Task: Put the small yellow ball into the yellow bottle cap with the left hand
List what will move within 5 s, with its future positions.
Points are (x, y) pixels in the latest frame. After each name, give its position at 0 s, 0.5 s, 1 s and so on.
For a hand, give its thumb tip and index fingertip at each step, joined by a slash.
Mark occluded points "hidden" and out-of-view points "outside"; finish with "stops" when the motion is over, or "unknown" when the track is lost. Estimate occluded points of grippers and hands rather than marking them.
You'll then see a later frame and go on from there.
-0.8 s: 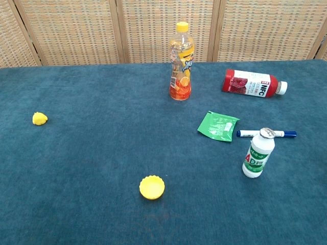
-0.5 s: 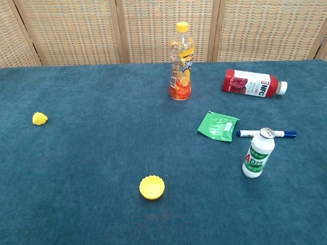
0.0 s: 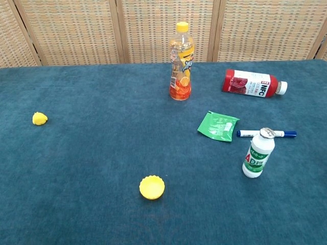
silver five-fingered robot hand: outside outside outside outside (7, 119)/(13, 98) (23, 127)/(32, 108) (32, 126)/(41, 108) (36, 125)/(44, 109) (38, 126)/(43, 113) (36, 125)/(41, 112) (41, 119)/(43, 107)

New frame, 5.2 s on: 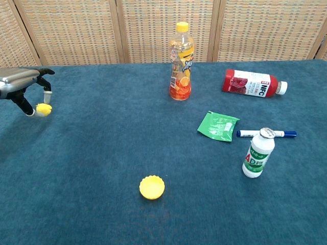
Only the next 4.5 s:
small yellow ball: (43, 109) (81, 111) (119, 136) (131, 156) (138, 168) (145, 175) (149, 179) (152, 184) stops
silver five-fingered robot hand: (43, 115)/(46, 103) (80, 118)/(85, 105) (115, 143)/(124, 129) (127, 165)/(138, 149) (133, 177)/(145, 161) (140, 184)/(152, 168) (144, 188)/(157, 173) (147, 191)/(163, 174) (134, 161)/(159, 130) (51, 115)/(67, 78)

